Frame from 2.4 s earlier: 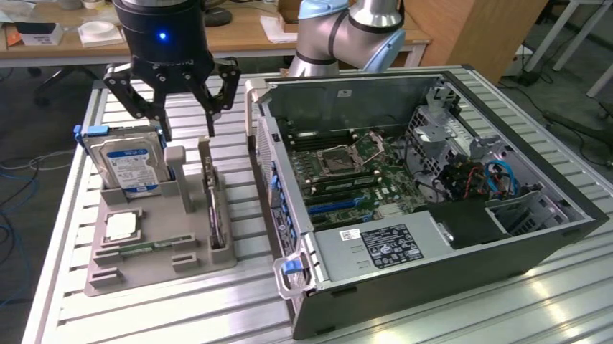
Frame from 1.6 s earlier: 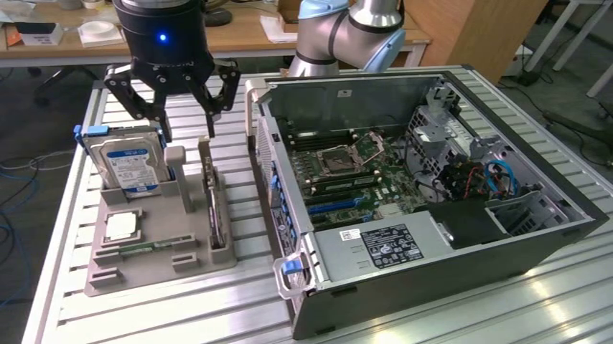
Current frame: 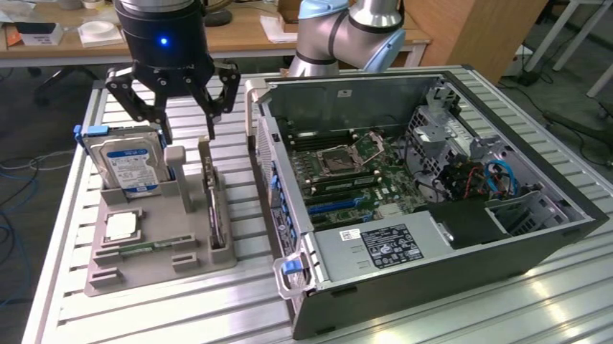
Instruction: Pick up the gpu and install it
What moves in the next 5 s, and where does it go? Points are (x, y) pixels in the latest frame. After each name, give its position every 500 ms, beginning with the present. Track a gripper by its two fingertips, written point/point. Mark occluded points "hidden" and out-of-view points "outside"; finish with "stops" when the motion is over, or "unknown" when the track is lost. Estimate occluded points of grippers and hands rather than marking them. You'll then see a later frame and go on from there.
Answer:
gripper: (210, 139)/(172, 144) (210, 140)/(173, 144) (211, 141)/(173, 145) (211, 141)/(173, 146) (211, 142)/(173, 146) (211, 143)/(173, 148) (211, 145)/(174, 149) (211, 146)/(174, 151) (212, 148)/(175, 153) stops

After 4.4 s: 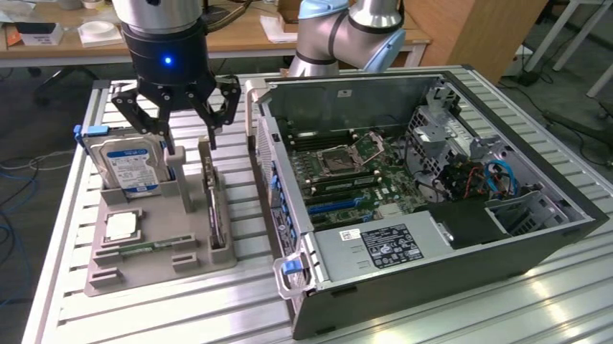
gripper: (212, 149)/(175, 154) (212, 151)/(175, 156) (212, 152)/(176, 157) (212, 154)/(176, 159) (213, 156)/(177, 161) (213, 157)/(177, 162) (213, 158)/(177, 163) (213, 159)/(178, 165) (214, 162)/(178, 169) (214, 166)/(179, 173) (215, 171)/(181, 177)

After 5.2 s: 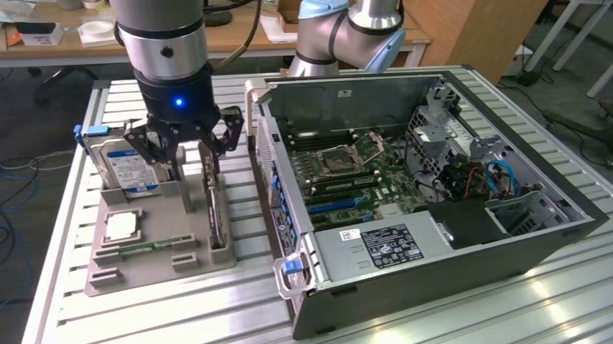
gripper: (216, 173)/(181, 179) (216, 177)/(182, 183) (219, 180)/(185, 186) (221, 184)/(188, 190) (222, 188)/(189, 194) (224, 198)/(192, 203) stops

